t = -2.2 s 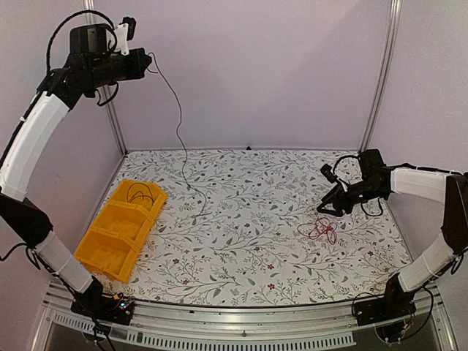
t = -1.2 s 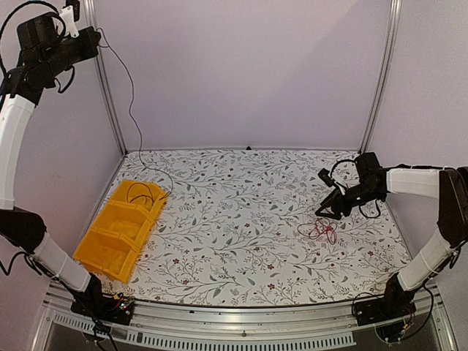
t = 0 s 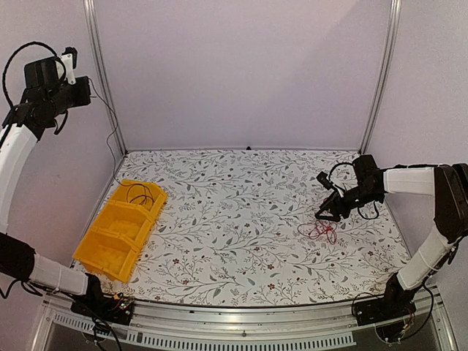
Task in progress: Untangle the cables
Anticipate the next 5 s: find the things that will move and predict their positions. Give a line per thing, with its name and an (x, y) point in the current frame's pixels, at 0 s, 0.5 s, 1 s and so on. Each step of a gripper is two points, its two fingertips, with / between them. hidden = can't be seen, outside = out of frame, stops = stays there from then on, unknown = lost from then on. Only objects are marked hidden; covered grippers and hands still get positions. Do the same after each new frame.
long black cable: (118, 149) (128, 175) (136, 182) (135, 191) (137, 191) (137, 191) (137, 195) stops
robot's left gripper: (87, 86)/(87, 86) (110, 140)/(111, 140) (127, 154)/(128, 154) (120, 177)/(121, 177) (121, 181)/(121, 181) (115, 184)/(115, 184) (121, 191)/(121, 191) (132, 198)/(132, 198) (123, 189)/(132, 190) (114, 179)/(127, 179) (127, 188)/(128, 188)
robot's right gripper: (316, 216)/(321, 208) (315, 217)/(320, 209) (316, 218)/(321, 209) (316, 221)/(321, 213) (316, 222)/(321, 213) (314, 224)/(318, 216) (314, 225)/(319, 216) (315, 225)/(320, 216) (313, 228)/(319, 219) stops

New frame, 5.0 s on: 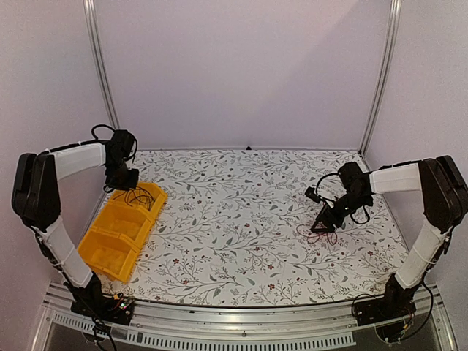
short dark red cable: (324, 227) (324, 227) (324, 227) (324, 227) (324, 227) (330, 215) (335, 206) (335, 206) (337, 201) (343, 167) (327, 185)
robot's left gripper: (127, 188)/(128, 189) (130, 199)/(131, 199) (115, 181)/(126, 181) (126, 201)/(135, 202) (132, 201)/(133, 201) (131, 201)/(136, 202) (127, 148)/(155, 151) (153, 145)/(178, 146) (183, 148)/(200, 149) (282, 165)/(302, 182) (324, 185)/(337, 208)
robot's right gripper: (312, 230)/(317, 220) (312, 231)/(317, 222) (311, 230)/(316, 220) (311, 230)/(316, 220) (311, 230)/(316, 220) (315, 214)/(322, 206) (338, 185)/(349, 179) (341, 200)/(354, 195) (348, 197)/(349, 197) (357, 152)/(357, 151) (333, 158)/(333, 158)

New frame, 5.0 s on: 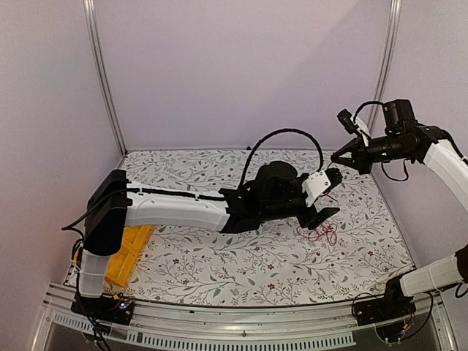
short dark red cable: (327, 185) (325, 185) (320, 181) (320, 182) (312, 172) (255, 171) (194, 178) (142, 206) (120, 223) (116, 226) (120, 224)
robot's left gripper: (324, 185)/(337, 208) (302, 228)/(302, 228) (284, 195)/(297, 213) (298, 188)/(306, 198) (288, 185)/(289, 186) (239, 170)/(240, 171) (182, 178)/(183, 179) (131, 208)/(132, 208) (106, 219)/(107, 218) (115, 228)/(116, 227) (107, 216)/(123, 211)
robot's right gripper: (333, 158)/(333, 158) (332, 149)/(332, 149) (330, 151)/(330, 151) (329, 152)/(329, 151) (341, 135)/(342, 134) (331, 180)/(335, 173) (327, 196)/(331, 188) (321, 200)/(325, 192) (320, 201)/(324, 192) (321, 201)/(325, 193) (322, 197)/(326, 188)

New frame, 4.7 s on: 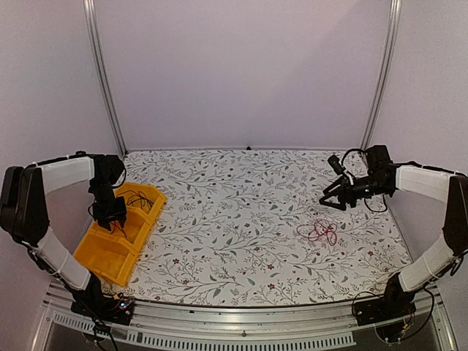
thin bright red cable: (318, 232) (318, 232) (318, 232) (318, 232) (321, 232) (322, 231) (320, 228) (292, 231) (276, 222) (277, 205) (300, 203)
robot's left gripper: (110, 229)/(123, 226) (107, 191)/(124, 187) (189, 172)/(204, 177) (283, 226)/(295, 239) (308, 231)/(318, 239) (307, 236)/(313, 240) (309, 234)/(309, 234) (280, 226)/(280, 227) (273, 180)/(273, 181) (288, 175)/(288, 175) (307, 168)/(307, 169)
robot's right gripper: (321, 201)/(325, 193) (326, 193)/(333, 185) (334, 212)/(341, 207) (330, 233)/(336, 225) (337, 235)/(344, 226) (335, 240)/(339, 234) (334, 233)/(334, 233) (346, 217)/(346, 217) (335, 211)/(342, 203) (316, 167)/(320, 152) (302, 162)/(302, 161)

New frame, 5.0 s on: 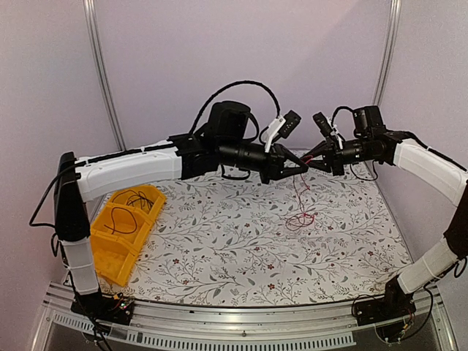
thin bright red cable: (301, 203) (299, 205) (301, 209) (300, 207) (293, 194) (285, 200) (281, 216) (283, 217) (282, 215) (288, 195) (293, 184)
robot's left gripper: (307, 168)/(307, 169) (300, 175)/(300, 175) (309, 179)/(309, 180) (306, 176)/(309, 180) (299, 172)/(301, 173) (273, 202)/(274, 203) (282, 203)/(283, 203) (287, 200)/(288, 200) (276, 184)/(282, 186) (280, 190)/(286, 191) (257, 207)/(265, 211)
robot's right gripper: (302, 162)/(302, 161) (310, 151)/(311, 145) (311, 175)/(312, 159) (309, 168)/(309, 168) (310, 150)/(310, 150) (337, 115)/(337, 114) (308, 183)/(311, 168) (294, 203)/(295, 188) (291, 189)/(291, 189) (295, 170)/(295, 169) (303, 149)/(303, 149)

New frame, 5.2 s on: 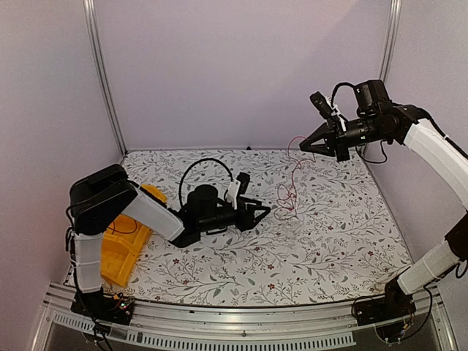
thin bright red cable: (293, 183) (298, 175) (321, 137) (328, 145) (320, 180) (323, 174) (325, 169) (326, 164) (328, 161) (329, 162) (325, 161)
robot's left gripper: (262, 204)/(270, 211) (297, 208)/(306, 220) (303, 217)/(304, 217) (285, 226)/(292, 231) (280, 189)/(293, 201) (295, 197)/(306, 208) (300, 212)/(310, 223) (303, 215)/(313, 229) (305, 215)/(313, 225) (311, 212)/(317, 218) (288, 220)/(288, 220)
robot's right gripper: (302, 147)/(302, 147) (302, 140)/(302, 140) (322, 106)/(322, 106) (337, 98)/(337, 98) (332, 130)/(332, 129) (338, 108)/(338, 108) (339, 106)/(339, 106) (340, 106)/(340, 106) (340, 106)/(340, 106) (339, 110)/(339, 110) (346, 107)/(347, 107)

